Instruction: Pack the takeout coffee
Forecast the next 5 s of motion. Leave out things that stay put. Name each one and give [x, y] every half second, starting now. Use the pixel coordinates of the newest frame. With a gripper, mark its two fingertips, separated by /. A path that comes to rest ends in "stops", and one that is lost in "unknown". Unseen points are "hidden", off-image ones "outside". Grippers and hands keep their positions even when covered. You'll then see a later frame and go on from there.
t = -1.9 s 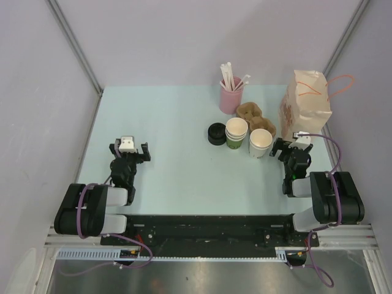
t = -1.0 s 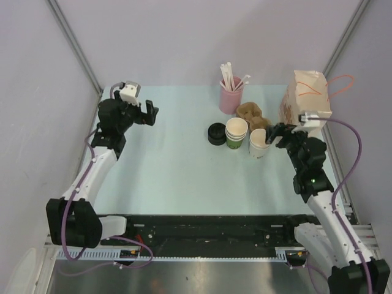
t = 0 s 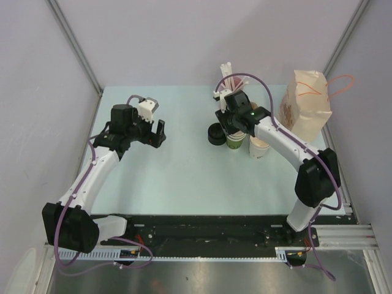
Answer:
green paper cup: [236, 131] [236, 131] [236, 132] [235, 133] [235, 135] [236, 132] [236, 130] [234, 125] [209, 127] [180, 147] [179, 151]
robot's left gripper: [148, 129]/[165, 137] [149, 130]/[166, 138] [156, 130]/[172, 139] [186, 127]/[197, 133] [215, 127]/[223, 128] [220, 135]/[226, 134] [221, 135]/[227, 134] [218, 127]/[225, 126] [171, 104]/[183, 105] [134, 119]/[150, 120] [134, 121]/[149, 122]
robot's right gripper: [224, 130]/[231, 127] [228, 130]/[228, 130] [228, 132]/[228, 132] [229, 131]/[229, 131] [229, 134]/[229, 134] [228, 134]/[228, 134] [229, 131]/[229, 131] [234, 121]/[234, 121] [207, 127]/[207, 127] [176, 150]/[176, 150] [173, 156]/[173, 156]

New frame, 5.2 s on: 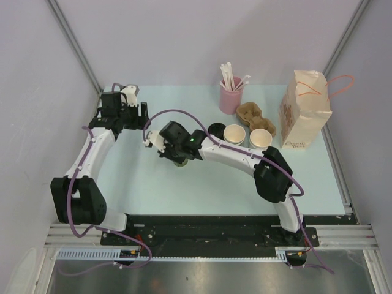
white paper cup: [260, 143] [260, 143] [260, 143] [260, 143] [260, 143] [260, 143] [262, 142] [263, 140] [263, 135] hidden hidden
robot's left gripper: [134, 121]/[150, 123] [135, 121]/[151, 122] [134, 120]/[150, 122] [134, 120]/[149, 123] [133, 120]/[149, 123] [133, 120]/[148, 123] [134, 120]/[149, 123] [194, 121]/[204, 129] [217, 129]/[226, 134] [203, 110]/[214, 118] [145, 111]/[160, 116]
robot's right gripper: [174, 158]/[174, 158] [172, 165]/[180, 147] [243, 132]/[260, 126] [252, 139]/[260, 136] [250, 140]/[256, 137] [253, 139]/[253, 139] [255, 136]/[255, 136] [258, 139]/[258, 139] [259, 134]/[259, 134] [239, 125]/[239, 125] [203, 153]/[203, 153]

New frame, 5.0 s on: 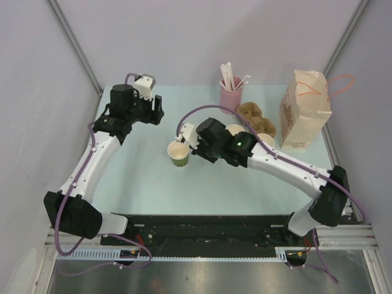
black cup lid: hidden [217, 131] [217, 131] hidden [217, 131] [217, 131] [217, 131] [217, 131] [216, 132] [211, 121] [193, 130]
robot's left gripper: [149, 108]/[163, 113] [135, 118]/[150, 122] [135, 118]/[150, 121] [134, 118]/[150, 121] [135, 118]/[151, 121] [136, 118]/[151, 122] [135, 118]/[151, 123] [135, 119]/[151, 123] [135, 120]/[151, 124] [136, 120]/[152, 124] [136, 130]/[151, 133]
robot's right gripper: [204, 151]/[204, 151] [200, 158]/[200, 158] [201, 158]/[201, 158] [192, 166]/[200, 146] [209, 115]/[218, 104] [214, 121]/[219, 114] [218, 127]/[221, 121] [219, 127]/[221, 124] [219, 124]/[219, 124] [220, 112]/[220, 112] [185, 128]/[185, 128]

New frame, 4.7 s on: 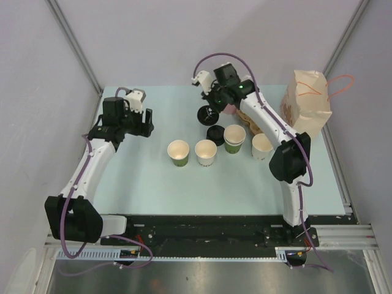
black cup lid: [208, 115] [182, 141] [177, 147] [178, 149] [176, 149] [176, 150] [177, 150] [178, 151] stops
robot's left gripper: [137, 123]/[152, 127] [135, 135]/[149, 137] [135, 136]/[149, 139] [136, 136]/[150, 139] [151, 144]/[160, 145] [161, 151]/[166, 150] [165, 152]/[167, 151] [167, 152]/[167, 152] [169, 152]/[169, 152] [166, 154]/[167, 154] [165, 154]/[167, 154]
robot's right gripper: [211, 108]/[211, 108] [180, 135]/[180, 135] [184, 140]/[184, 140] [181, 141]/[181, 141] [180, 141]/[180, 141] [179, 142]/[179, 142] [181, 143]/[181, 143] [182, 144]/[182, 144] [180, 147]/[183, 144] [176, 145]/[181, 139] [174, 141]/[184, 130]

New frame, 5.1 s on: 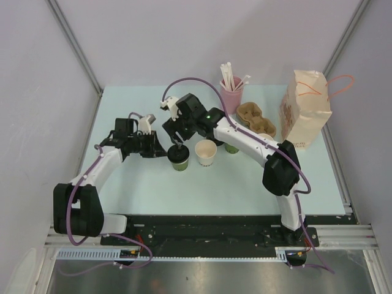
green paper cup: [178, 158] [178, 158] [178, 157] [178, 156] [179, 155] [179, 154] [178, 152] [177, 152] stops
black cup lid: [178, 154] [178, 153] [178, 153] [178, 152] [178, 151] [178, 149] [178, 148] [176, 146] stops
robot's right gripper: [173, 141]/[184, 130] [186, 146]/[195, 143] [186, 154]/[191, 153] [187, 157]/[191, 156] [187, 154]/[191, 154] [187, 152]/[189, 152] [187, 150]/[189, 150] [187, 148]/[187, 148] stops

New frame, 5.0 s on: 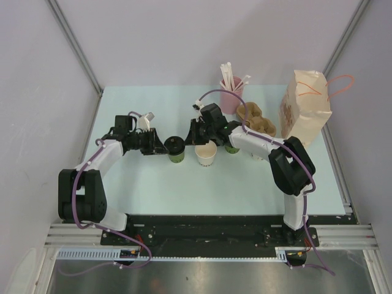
green paper cup: [175, 150] [175, 150] [175, 149] [174, 149] [173, 149] [169, 151] stops
black cup lid: [174, 145] [174, 145] [173, 145] [173, 145] [172, 145] [169, 146] stops
robot's left gripper: [166, 153]/[169, 152] [167, 153]/[167, 153] [166, 153]/[167, 153] [163, 149]/[165, 149] [159, 137]/[161, 137] [160, 138]/[162, 137] [153, 136]/[155, 136] [154, 140]/[156, 140] [155, 140]/[156, 140] stops
robot's right gripper: [186, 147]/[186, 147] [185, 147]/[186, 147] [184, 144]/[185, 143] [182, 143]/[184, 143] [182, 143]/[187, 143] [180, 147]/[186, 145] [175, 143]/[180, 141] [177, 156]/[183, 154] [174, 154]/[180, 152] [175, 150]/[180, 149] [175, 150]/[179, 150]

